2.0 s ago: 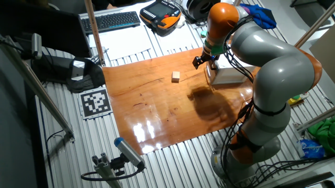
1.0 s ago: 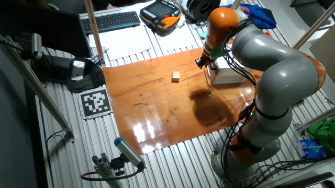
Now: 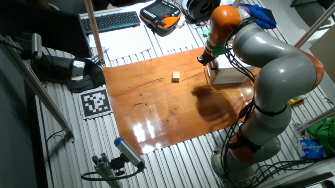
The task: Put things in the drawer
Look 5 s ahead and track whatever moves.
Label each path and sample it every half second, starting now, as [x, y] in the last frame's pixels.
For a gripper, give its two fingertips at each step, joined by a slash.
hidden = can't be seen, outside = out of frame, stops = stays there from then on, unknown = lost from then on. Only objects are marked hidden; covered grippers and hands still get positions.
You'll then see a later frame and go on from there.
gripper: [203, 65]/[203, 65] [203, 64]/[205, 64] [203, 63]/[208, 63] stops

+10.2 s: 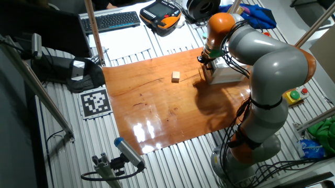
gripper: [203, 64]/[204, 64] [203, 64]/[204, 64] [202, 64]/[203, 64] [201, 64]/[202, 64] [200, 65]/[201, 65] [200, 64]/[201, 64] [199, 65]/[200, 65] [198, 65]/[199, 65] stops

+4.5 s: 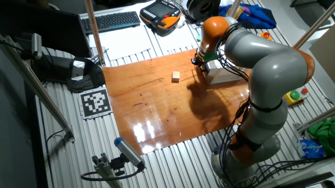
white drawer with dark handle: [219, 68] [218, 68] [217, 68] [216, 69] [215, 69] [214, 69] stops
gripper: [197, 66]/[198, 66] [196, 66]/[197, 66] [195, 66]/[196, 66] [193, 67]/[194, 67] [192, 67]/[193, 67] [191, 68]/[192, 68] [189, 68]/[190, 68] stops

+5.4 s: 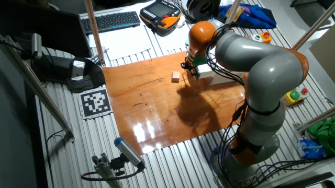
gripper: [188, 70]/[189, 69] [188, 69]/[189, 69] [187, 69]/[191, 69] [187, 69]/[191, 68] [190, 68]/[192, 68] [190, 71]/[190, 71] [187, 76]/[187, 76] stops

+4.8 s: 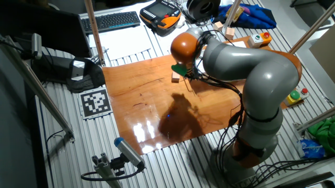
gripper: [185, 77]/[185, 77] [185, 77]/[185, 77] [184, 77]/[184, 77] [182, 75]/[182, 75] [180, 74]/[180, 74] [178, 72]/[178, 72] [178, 71]/[178, 71] [179, 69]/[179, 70] [178, 68]/[178, 72] [177, 66]/[178, 75] [176, 67]/[177, 77]

